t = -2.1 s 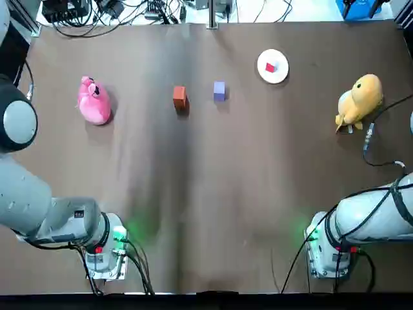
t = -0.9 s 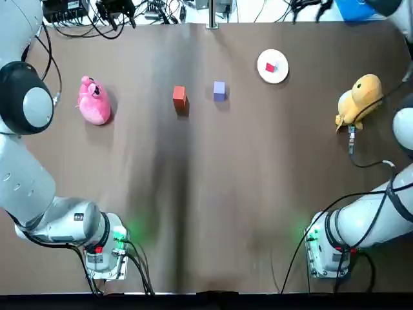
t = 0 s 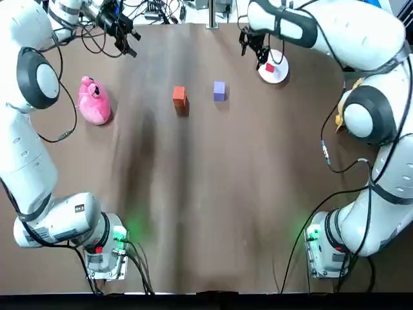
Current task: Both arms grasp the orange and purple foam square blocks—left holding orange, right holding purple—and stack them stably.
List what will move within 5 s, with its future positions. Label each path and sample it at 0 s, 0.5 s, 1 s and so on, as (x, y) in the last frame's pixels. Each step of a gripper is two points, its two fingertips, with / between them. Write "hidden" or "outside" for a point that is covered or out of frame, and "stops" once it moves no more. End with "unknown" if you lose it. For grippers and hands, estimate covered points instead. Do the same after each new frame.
orange foam block: (179, 97) (179, 97) (179, 97) (179, 97) (179, 97) (179, 97) (179, 97) (179, 97) (180, 97) (182, 96) (193, 95)
purple foam block: (219, 91) (219, 91) (219, 91) (219, 91) (219, 91) (219, 91) (219, 92) (222, 84) (225, 77) stops
left gripper: (135, 56)/(139, 39) (144, 54)/(147, 50) (153, 62)/(157, 53) (163, 71)/(168, 56) (174, 84)/(177, 66) (174, 91)/(177, 73) (176, 102)/(179, 84) (178, 103)/(180, 87) (179, 103)/(181, 88) (181, 102)/(183, 89) (192, 101)/(194, 90)
right gripper: (243, 55)/(257, 69) (230, 65)/(236, 82) (225, 70)/(228, 88) (221, 75)/(222, 93) (220, 79)/(221, 96) (219, 84)/(220, 100) (219, 86)/(220, 99) (223, 79)/(224, 91) (226, 72)/(226, 85) stops

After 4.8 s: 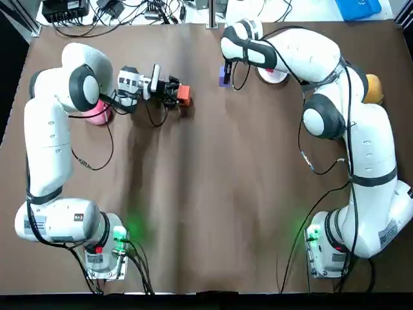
orange foam block: (184, 96) (205, 95) (206, 99) stops
purple foam block: (225, 76) (226, 75) (227, 73) (219, 76) (210, 82) (208, 86) (208, 89) stops
left gripper: (183, 101)/(185, 90) (205, 102)/(206, 90) (207, 105)/(208, 94) stops
right gripper: (225, 72)/(226, 84) (227, 70)/(228, 82) (228, 68)/(229, 80) (220, 71)/(221, 83) (211, 77)/(212, 89) (209, 81)/(210, 93) (210, 84)/(210, 97) (209, 85)/(209, 98) stops

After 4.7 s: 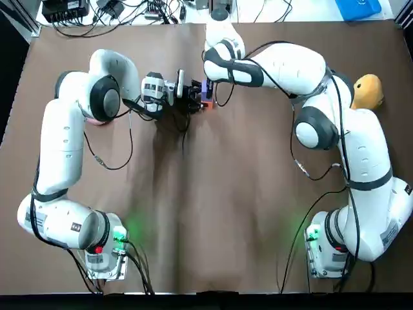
left gripper: (207, 106)/(208, 94) (207, 106)/(208, 94) (206, 106)/(208, 92) (204, 107)/(206, 89) (203, 107)/(205, 88) (201, 102)/(202, 83) (193, 88)/(194, 70) (186, 74)/(186, 57) (178, 64)/(178, 51) (170, 55)/(170, 46) (156, 44)/(159, 40)
right gripper: (208, 87)/(208, 99) (208, 87)/(209, 101) (208, 86)/(209, 102) (208, 84)/(209, 102) (208, 83)/(209, 100) (209, 80)/(211, 98) (215, 71)/(216, 88) (220, 62)/(220, 79) (253, 38)/(256, 53) (293, 11)/(299, 23) (330, 1)/(348, 7)

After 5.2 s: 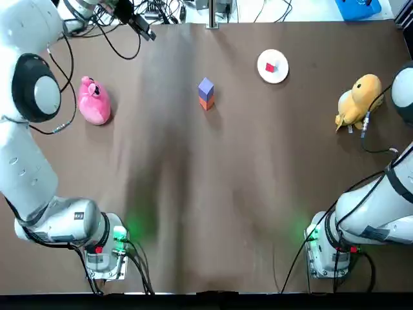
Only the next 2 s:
left gripper: (148, 39)/(154, 39) (128, 47)/(143, 40) (112, 29)/(127, 28) (102, 17)/(116, 19) (103, 17)/(117, 19)
right gripper: (344, 2)/(368, 5) (346, 8)/(371, 9) (348, 12)/(373, 12) (350, 15)/(375, 15) (351, 15)/(377, 15)

